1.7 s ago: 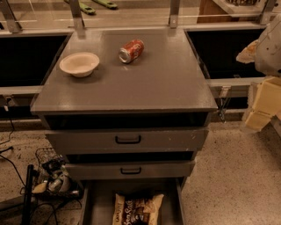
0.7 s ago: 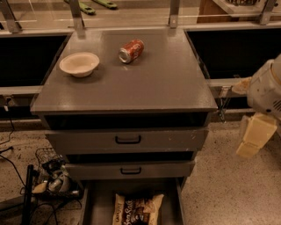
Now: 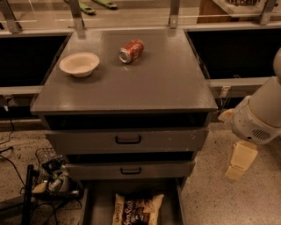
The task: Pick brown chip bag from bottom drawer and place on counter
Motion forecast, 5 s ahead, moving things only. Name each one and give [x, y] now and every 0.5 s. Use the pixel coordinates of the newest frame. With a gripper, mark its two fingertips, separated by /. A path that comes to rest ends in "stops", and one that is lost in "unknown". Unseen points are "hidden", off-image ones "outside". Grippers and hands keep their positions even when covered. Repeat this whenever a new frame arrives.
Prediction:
robot gripper with yellow fingers: [219, 118]/[230, 178] [220, 121]/[226, 182] [220, 127]/[221, 188] [216, 133]/[217, 195] [205, 142]/[216, 203] [196, 150]/[213, 211] [195, 155]/[211, 215] [191, 167]/[206, 221] [189, 172]/[203, 223] [188, 175]/[200, 223] [188, 176]/[195, 223]

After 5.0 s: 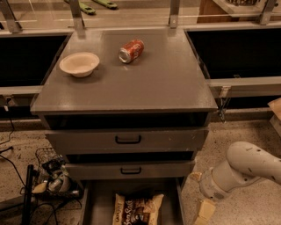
robot gripper with yellow fingers: [188, 176]/[195, 223] [184, 179]/[189, 223] [180, 182]/[184, 223] [177, 185]/[179, 223] [177, 185]/[174, 223] [177, 185]/[170, 223] [175, 187]/[168, 223] [174, 189]/[166, 223] [174, 190]/[165, 223] [172, 192]/[162, 223] [169, 193]/[159, 223]

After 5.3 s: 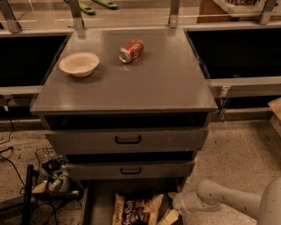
brown chip bag: [137, 213] [137, 213] [137, 213] [137, 213] [137, 213] [137, 213] [137, 213] [136, 213] [133, 214] [129, 215] [126, 215]
robot gripper with yellow fingers: [168, 194]/[158, 223] [163, 194]/[155, 223] [159, 193]/[152, 223] [159, 193]/[152, 222] [160, 191]/[152, 220] [160, 190]/[151, 219] [159, 191]/[148, 220] [158, 195]/[149, 222] [154, 201]/[149, 221] [150, 207]/[149, 218] [149, 212]/[151, 214]

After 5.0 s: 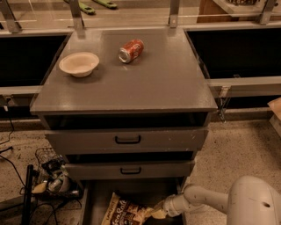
brown chip bag: [126, 215] [126, 215] [126, 215] [128, 215] [133, 215] [138, 215] [140, 213] [142, 211] [142, 208] [146, 205] [148, 205]
robot gripper with yellow fingers: [149, 212]/[151, 214] [149, 212]/[151, 214] [149, 212]/[151, 214] [148, 210]/[149, 212] [147, 207]/[149, 210] [147, 204]/[148, 207] [147, 201]/[148, 204] [148, 197]/[149, 200] [148, 193]/[149, 196] [150, 189]/[152, 192] [151, 188]/[152, 191]

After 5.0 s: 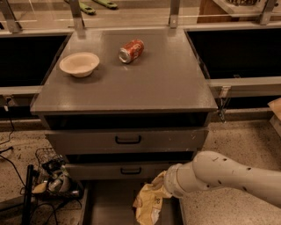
brown chip bag: [148, 205] [151, 200] [154, 194] [157, 185] [161, 170] [164, 160] [165, 159] [174, 138] [176, 118] [175, 115] [174, 114]
robot gripper with yellow fingers: [151, 188]/[152, 191] [154, 180]/[155, 183] [155, 171]/[157, 174] [157, 159]/[159, 162] [161, 141]/[163, 144] [164, 129]/[166, 132] [164, 128]/[166, 131] [172, 102]/[174, 105] [175, 74]/[178, 78] [173, 72]/[176, 76] [173, 72]/[176, 75]

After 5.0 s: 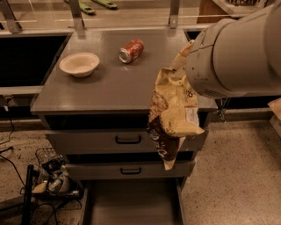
brown chip bag: [174, 114] [173, 114] [173, 114] [173, 114] [173, 114] [186, 109] [200, 106] [195, 101] [193, 84] [187, 60] [181, 35]
robot gripper with yellow fingers: [173, 72]/[176, 75] [173, 72]/[175, 75] [173, 72]/[175, 75] [173, 72]/[175, 75] [173, 72]/[175, 75] [187, 65]/[190, 69] [196, 62]/[199, 65] [194, 54]/[197, 58] [192, 32]/[195, 35] [187, 16]/[190, 18] [182, 0]/[185, 0]

